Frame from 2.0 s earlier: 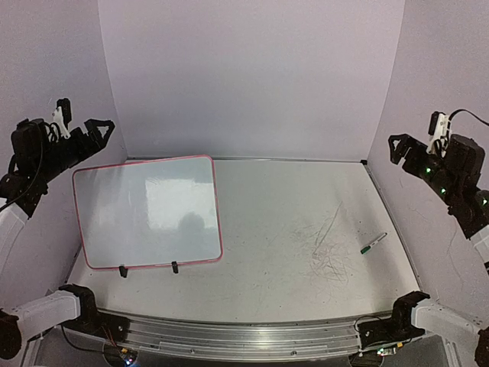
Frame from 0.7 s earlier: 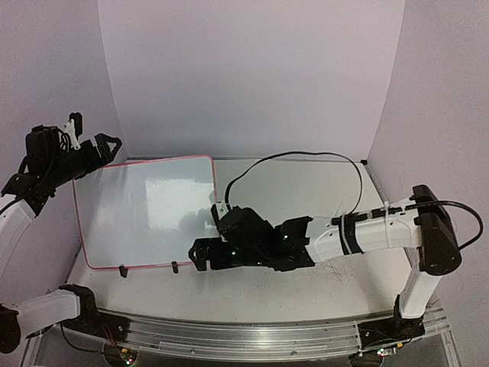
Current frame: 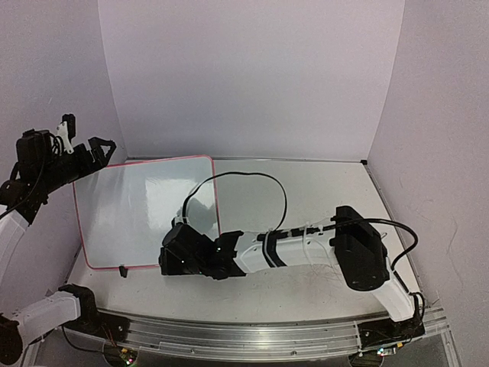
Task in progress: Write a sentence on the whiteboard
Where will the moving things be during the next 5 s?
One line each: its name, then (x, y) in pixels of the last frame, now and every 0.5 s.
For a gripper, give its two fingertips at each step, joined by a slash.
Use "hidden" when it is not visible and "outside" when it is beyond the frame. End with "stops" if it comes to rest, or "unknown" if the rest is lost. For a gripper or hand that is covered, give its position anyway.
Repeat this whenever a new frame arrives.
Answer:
pink-framed whiteboard: (148, 213) (148, 213) (148, 213) (149, 212) (150, 213) (151, 213) (151, 213) (151, 213) (151, 213) (151, 213) (158, 215)
right gripper: (160, 263)/(166, 257) (163, 269)/(170, 263) (168, 270)/(174, 264) (171, 268)/(176, 263) (182, 265)/(187, 259) (222, 254)/(228, 249) (188, 258)/(194, 252) (181, 267)/(190, 259) (180, 262)/(188, 257) (184, 262)/(188, 258) (193, 263)/(198, 260)

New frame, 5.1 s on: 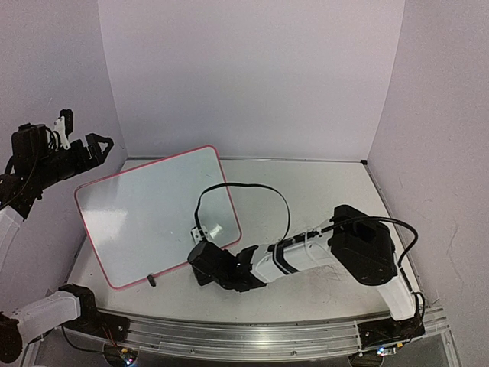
pink-framed whiteboard: (160, 215) (219, 211) (288, 203) (285, 202) stops
white marker pen: hidden hidden (375, 242) hidden hidden hidden (375, 242) (375, 242) (375, 242) (375, 242) (387, 218)
green marker cap: hidden hidden hidden hidden hidden hidden (365, 249) (365, 249) (365, 249) (365, 249) (378, 228)
left gripper: (111, 140)/(112, 143) (114, 138)/(116, 142) (121, 140)/(123, 143) (125, 142)/(126, 145) (125, 143)/(127, 146) (127, 145)/(129, 148) (130, 146)/(131, 149) (131, 149)/(132, 152) stops
right gripper: (195, 264)/(199, 260) (250, 261)/(255, 257) (307, 256)/(311, 254) (302, 254)/(307, 252) (298, 252)/(303, 250) (327, 216)/(332, 212) (386, 186)/(392, 181) (374, 205)/(387, 219) (377, 225)/(387, 236) (379, 234)/(384, 238) (392, 211)/(395, 211)

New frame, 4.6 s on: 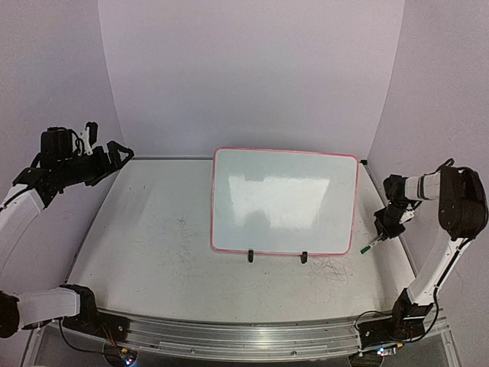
white marker pen: (375, 242) (392, 209) (378, 184) (319, 179) (287, 184) (289, 177) (281, 183) (263, 199) (264, 213) stops
green marker cap: (365, 249) (383, 220) (369, 202) (308, 208) (275, 213) (275, 207) (274, 206) hidden (239, 226) (238, 228) (235, 228)
left gripper: (131, 151)/(133, 154) (134, 151)/(135, 154) (174, 165)/(175, 169) (257, 197)/(258, 202) (281, 205)/(282, 211) (279, 200)/(281, 205) (269, 205)/(271, 211) (244, 216)/(245, 221) (244, 224)/(244, 229) (242, 228)/(242, 232) (240, 227)/(240, 232)
right gripper: (380, 236)/(383, 238) (397, 202)/(399, 201) (383, 175)/(385, 172) (323, 166)/(325, 163) (291, 170)/(294, 166) (294, 163)/(297, 159) (294, 168)/(297, 164) (293, 180)/(295, 175) (254, 213)/(254, 209) (251, 219)/(252, 215) (254, 218)/(255, 213)

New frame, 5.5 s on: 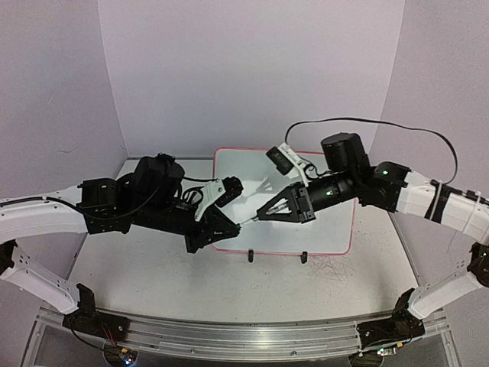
white marker pen: (265, 213) (305, 186) (315, 171) (327, 166) (340, 163) (333, 172) (313, 182) (287, 191) (277, 187) (268, 182) (263, 179)
green marker cap: (232, 228) hidden hidden hidden hidden (178, 258) stops
left gripper: (238, 227)/(238, 232) (195, 225)/(196, 233) (181, 240)/(181, 248) (181, 255)/(181, 262) (183, 256)/(183, 264) (185, 230)/(186, 235) (183, 179)/(184, 182) (194, 168)/(195, 171) (204, 171)/(205, 175) (213, 175)/(214, 178) (220, 174)/(220, 178)
right gripper: (258, 216)/(258, 211) (301, 186)/(303, 182) (310, 171)/(313, 167) (322, 167)/(324, 163) (336, 164)/(339, 160) (329, 173)/(332, 170) (310, 183)/(313, 179) (284, 191)/(286, 188) (274, 188)/(276, 184) (265, 183)/(267, 179) (260, 180)/(262, 176)

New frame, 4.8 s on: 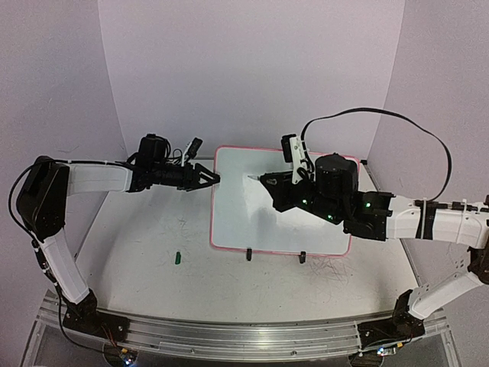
white marker pen: (263, 180) (264, 179) (263, 181) (252, 184) (249, 188) (245, 189) (238, 189) (233, 193) stops
left gripper: (219, 177)/(219, 180) (221, 171)/(222, 174) (218, 177)/(219, 181) (215, 190)/(216, 194) (216, 200)/(217, 205) (217, 187)/(218, 192) stops
right gripper: (260, 180)/(262, 177) (261, 180)/(263, 176) (259, 182)/(261, 178) (249, 185)/(251, 181) (246, 188)/(248, 184) (242, 190)/(244, 187) (235, 189)/(238, 186) (230, 193)/(232, 190) stops

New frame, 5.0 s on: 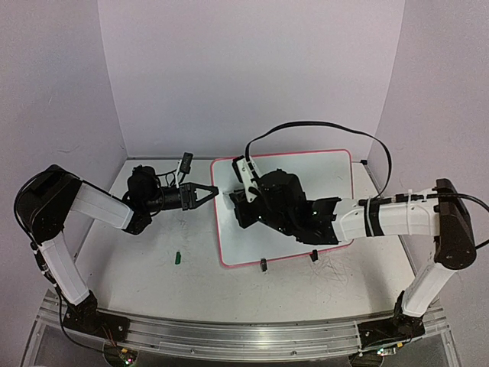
white marker pen: (233, 196) (233, 196) (233, 196) (232, 201) (231, 208) (231, 209) (233, 199) stops
right gripper: (229, 196)/(231, 193) (229, 196)/(231, 193) (229, 196)/(231, 193) (228, 201)/(231, 198) (227, 208)/(229, 205) (227, 209)/(229, 206) (229, 199)/(231, 196) (231, 195)/(234, 192) (230, 196)/(232, 193) stops

